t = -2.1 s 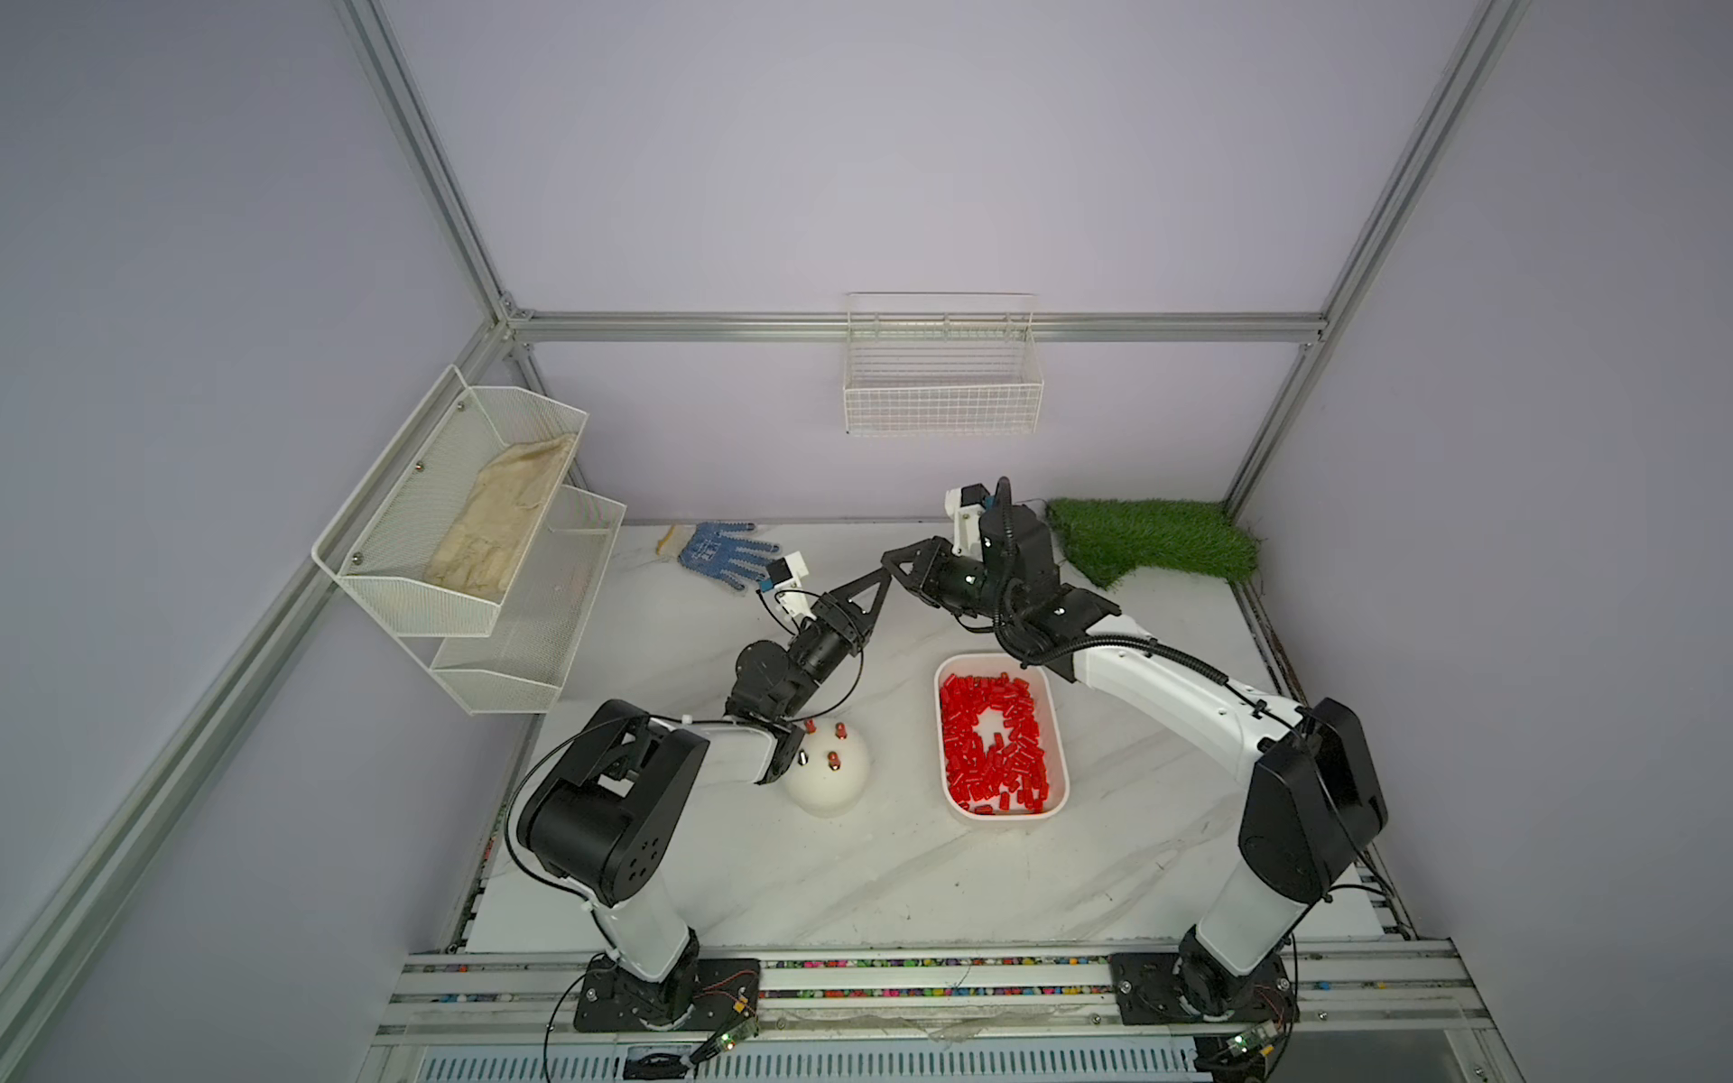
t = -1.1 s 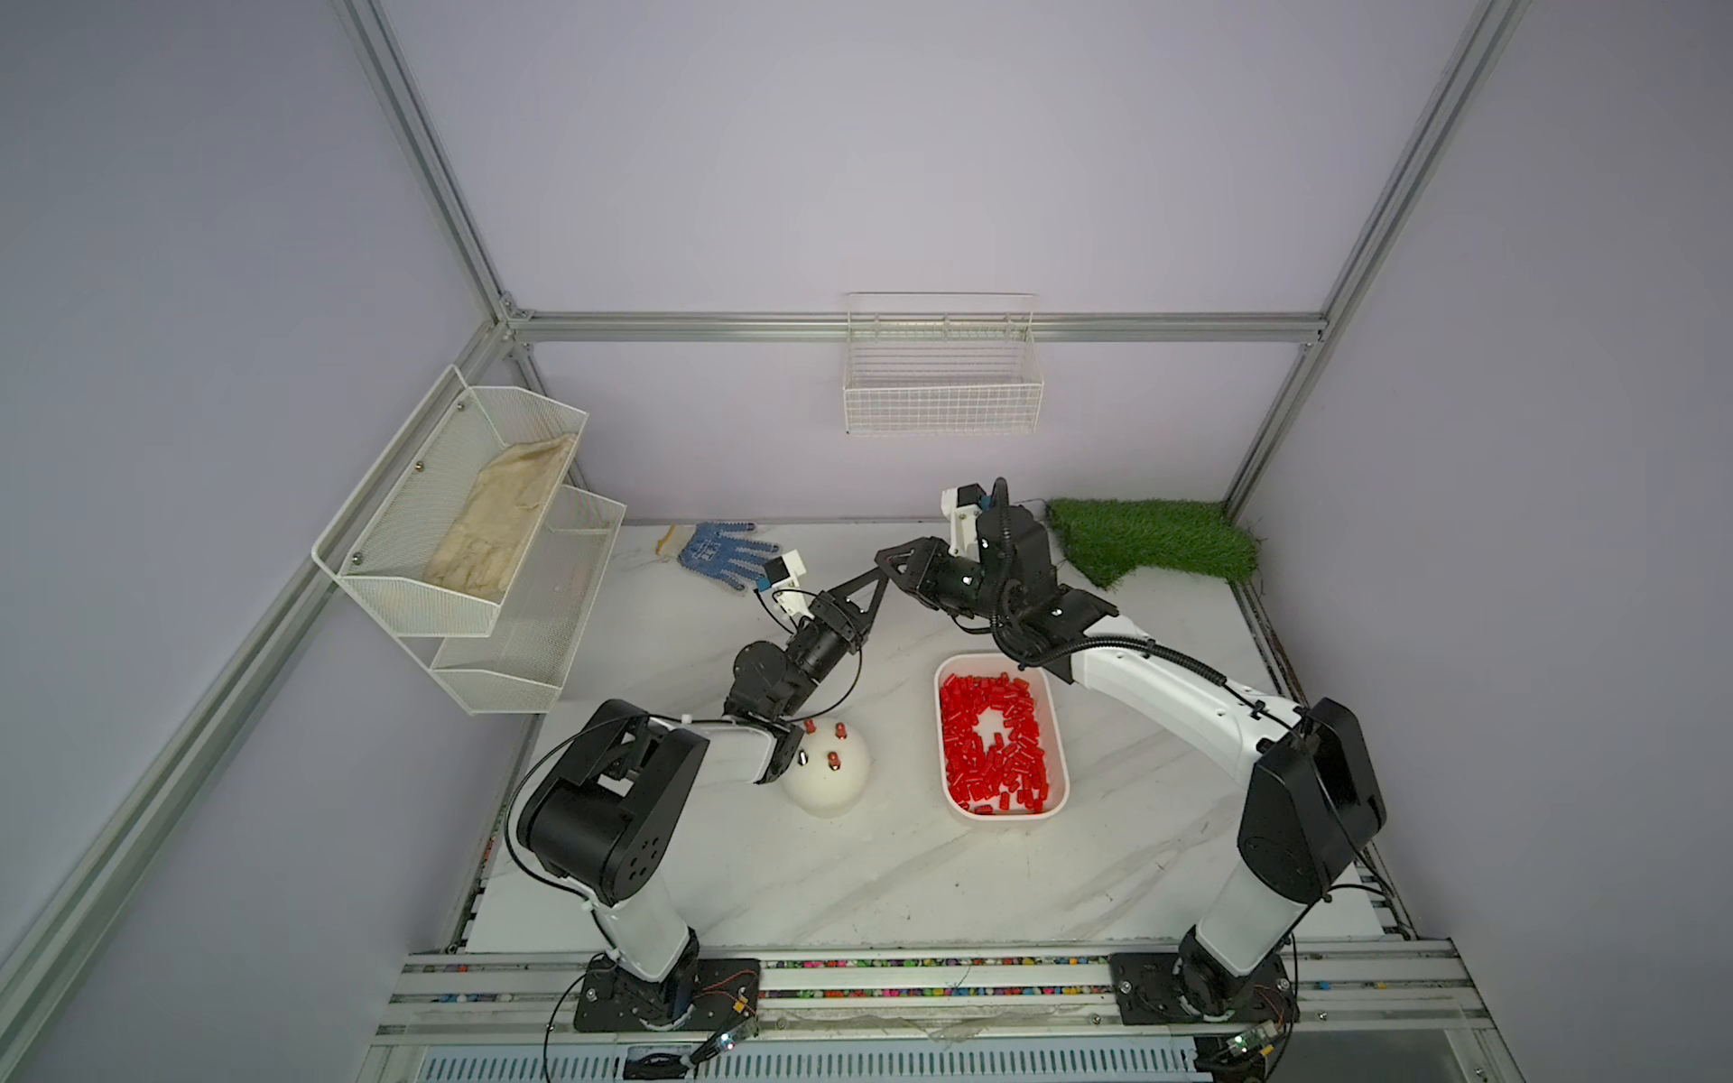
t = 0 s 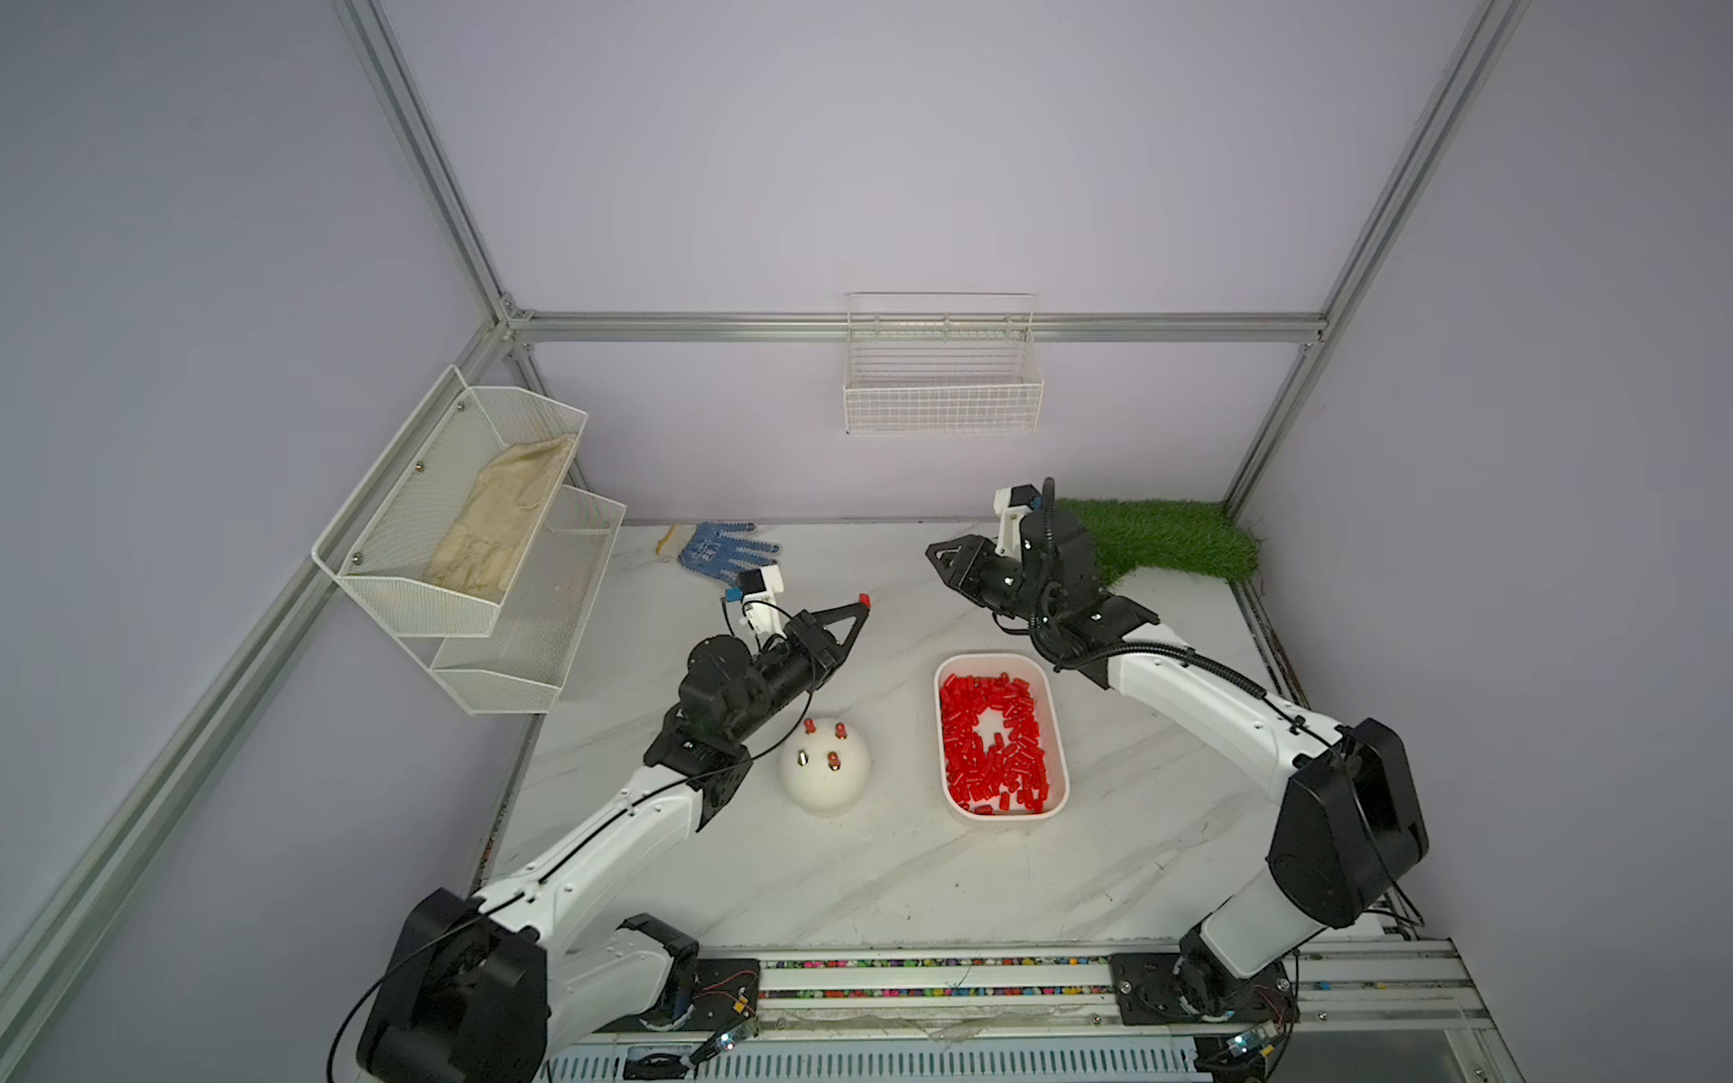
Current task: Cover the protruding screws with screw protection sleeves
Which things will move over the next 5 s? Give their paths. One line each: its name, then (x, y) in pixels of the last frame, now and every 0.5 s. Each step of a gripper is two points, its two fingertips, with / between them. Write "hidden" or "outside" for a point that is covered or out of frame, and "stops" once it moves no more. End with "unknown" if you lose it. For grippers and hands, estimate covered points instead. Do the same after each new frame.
red screw protection sleeve: (864, 598) (818, 674) hidden hidden hidden hidden hidden hidden hidden hidden (799, 755)
robot's left gripper: (865, 610)/(866, 609) (821, 684)/(821, 682) (773, 726)/(773, 724) (778, 747)/(778, 746) (796, 755)/(796, 754) (805, 750)/(804, 749) (804, 757)/(804, 755) (801, 753)/(801, 751) (802, 753)/(802, 751) (802, 755)/(801, 753) (798, 768)/(796, 743)
robot's right gripper: (928, 550)/(940, 558) (933, 586)/(946, 593) (939, 601)/(952, 608) stops

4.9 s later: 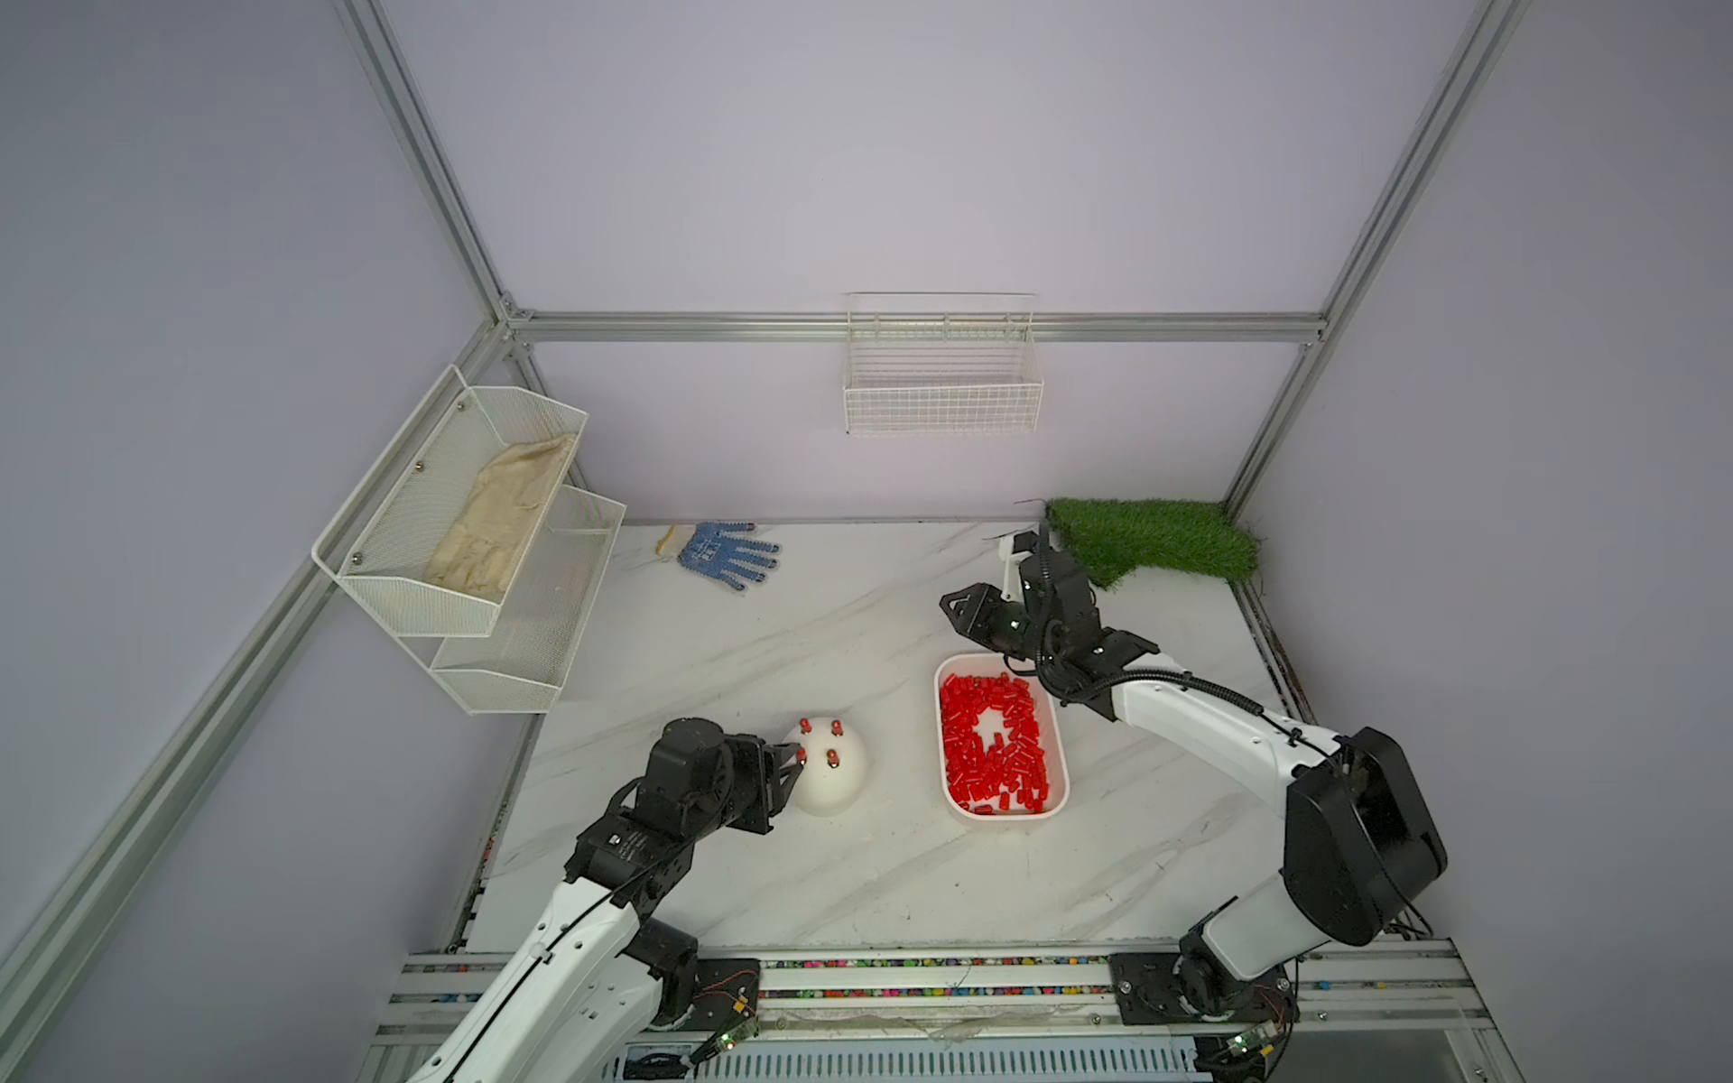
robot's left gripper: (799, 766)/(797, 745) (781, 766)/(782, 738) (782, 722)/(782, 720) (794, 732)/(795, 730) (796, 749)/(796, 748) (762, 752)/(772, 731) (630, 690)/(697, 639) (583, 710)/(653, 671) (566, 726)/(636, 683) (577, 710)/(647, 672) (629, 680)/(697, 661)
robot's right gripper: (942, 600)/(954, 607) (942, 601)/(954, 608) (943, 605)/(956, 612) (943, 605)/(956, 611) (943, 605)/(956, 612) (942, 605)/(957, 611) (1055, 560)/(1113, 586) (1146, 623)/(1215, 655) (1141, 625)/(1210, 654) (1137, 620)/(1205, 647) (1117, 633)/(1183, 650)

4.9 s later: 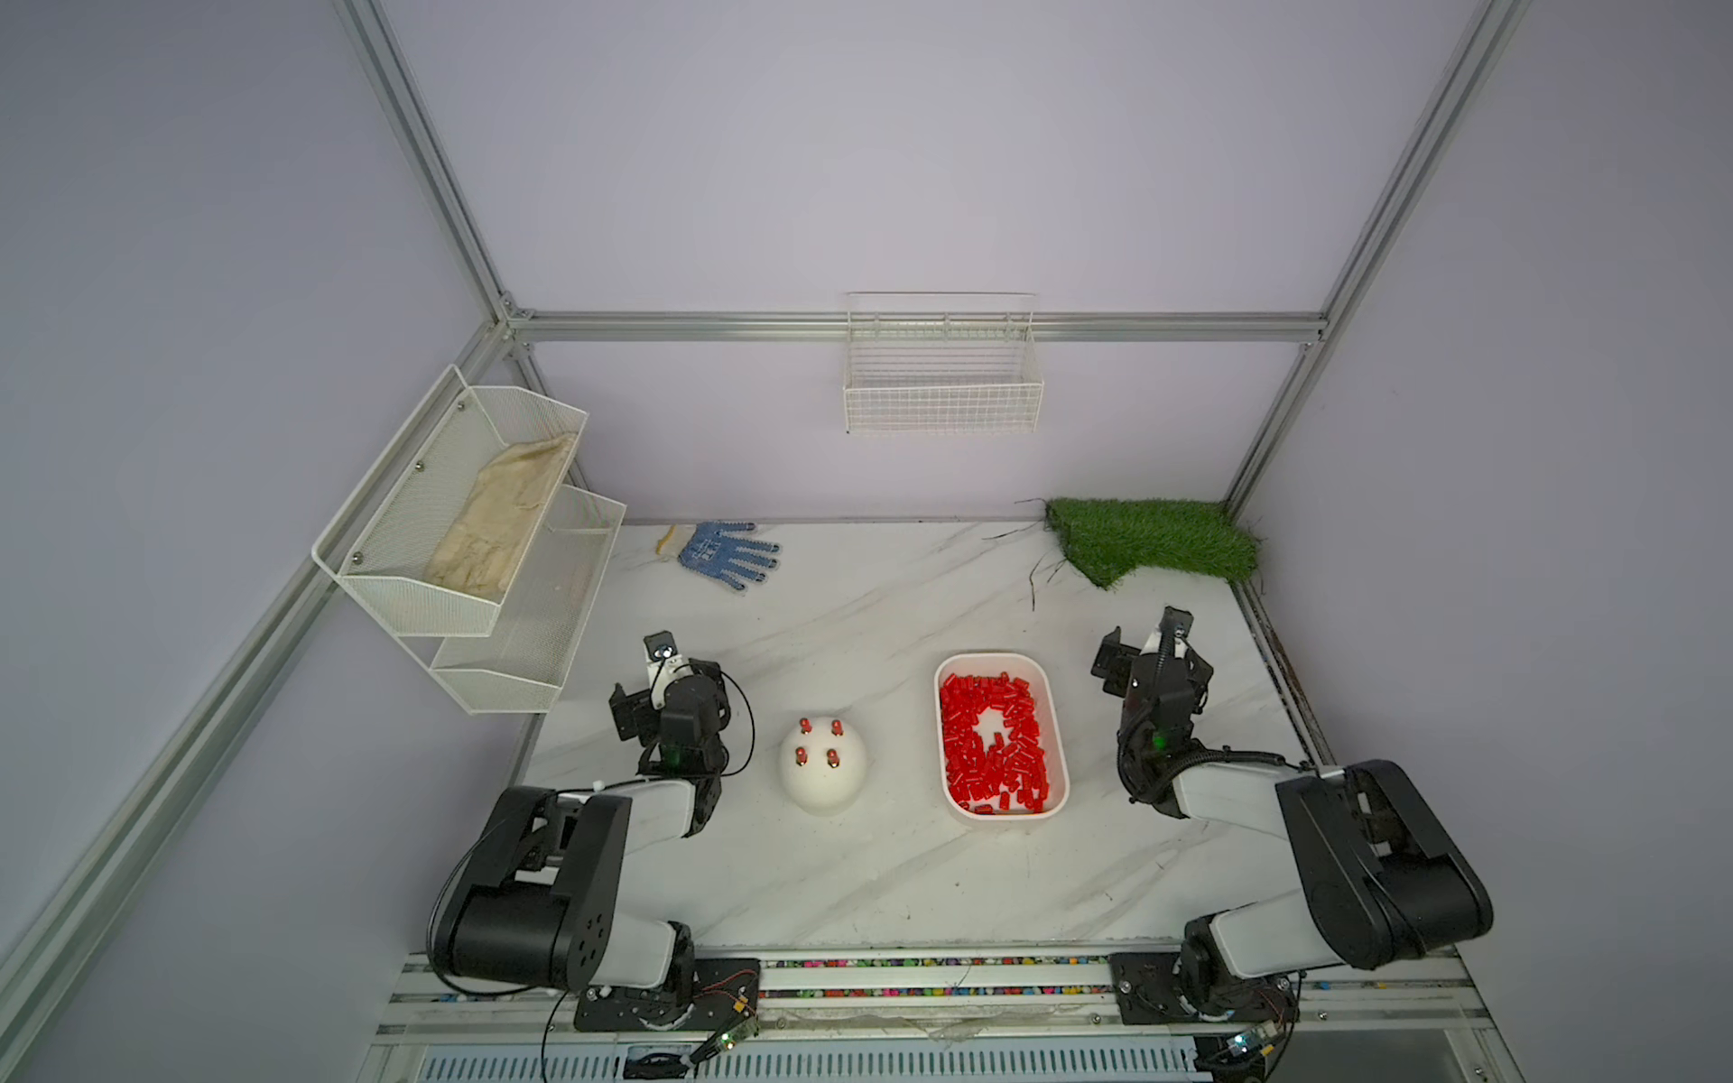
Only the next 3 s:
robot's left gripper: (622, 684)/(690, 663) (643, 669)/(711, 657) (656, 664)/(723, 656) (656, 662)/(724, 654) (656, 661)/(724, 654) (651, 684)/(720, 675) (648, 665)/(715, 654)

